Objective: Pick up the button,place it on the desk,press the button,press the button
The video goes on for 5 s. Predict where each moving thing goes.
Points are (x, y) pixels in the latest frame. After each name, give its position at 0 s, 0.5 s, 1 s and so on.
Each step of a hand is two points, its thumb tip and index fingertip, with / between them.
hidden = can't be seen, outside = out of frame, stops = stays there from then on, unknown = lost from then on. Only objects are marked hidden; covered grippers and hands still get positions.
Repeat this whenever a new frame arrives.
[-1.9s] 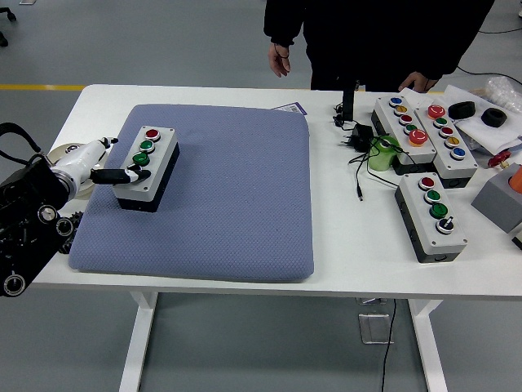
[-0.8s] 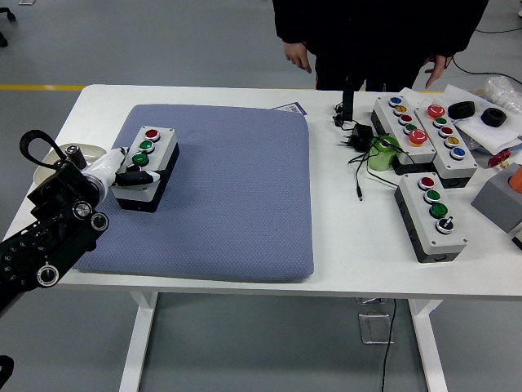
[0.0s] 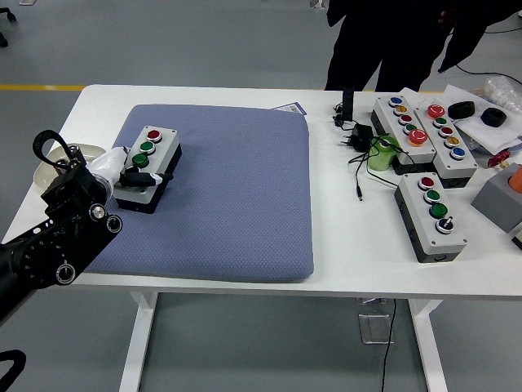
grey button box: (148, 169) (147, 170) (148, 167) (157, 168) (182, 176) (198, 191) (206, 196) (199, 198) stops
white five-fingered robot hand: (172, 176)/(132, 152) (164, 183)/(128, 156) (162, 177)/(126, 152) (168, 179)/(138, 151) (187, 187)/(170, 153) (200, 202)/(193, 164) (208, 208)/(205, 168) (201, 210)/(197, 170) (199, 212)/(194, 170) (202, 197)/(204, 151) (198, 206)/(207, 162)
human hand on the left: outside outside outside (331, 5)/(328, 11) outside outside outside outside outside (382, 16)/(383, 25) outside
human hand on the right: (445, 11)/(439, 20) (409, 0)/(401, 4) (407, 0)/(398, 2) (413, 5)/(403, 10) (419, 0)/(411, 2) (420, 1)/(409, 8) (421, 0)/(411, 6) (428, 3)/(416, 14) (463, 6)/(453, 20) (461, 10)/(453, 23) (399, 6)/(387, 19)

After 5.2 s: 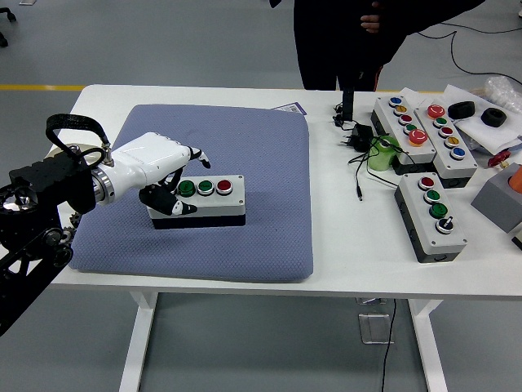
white five-fingered robot hand: (197, 209)/(209, 167) (184, 207)/(205, 178) (186, 217)/(207, 185) (197, 212)/(219, 185) (217, 197)/(234, 185) (210, 197)/(226, 184) (208, 201)/(226, 187) (208, 199)/(228, 183) (209, 168)/(222, 145) (176, 126)/(170, 80) (82, 93)/(93, 61)
human hand on the left: outside outside outside outside outside outside (317, 5)/(314, 12) (305, 2)/(303, 9) outside outside (178, 48)/(178, 58)
human hand on the right: (374, 4)/(360, 18) (353, 2)/(341, 15) (391, 3)/(380, 16) (440, 4)/(431, 20) (440, 7)/(429, 22) (423, 3)/(412, 17) (400, 0)/(390, 8) (381, 1)/(372, 5) (368, 5)/(360, 14) outside (257, 87)/(268, 98)

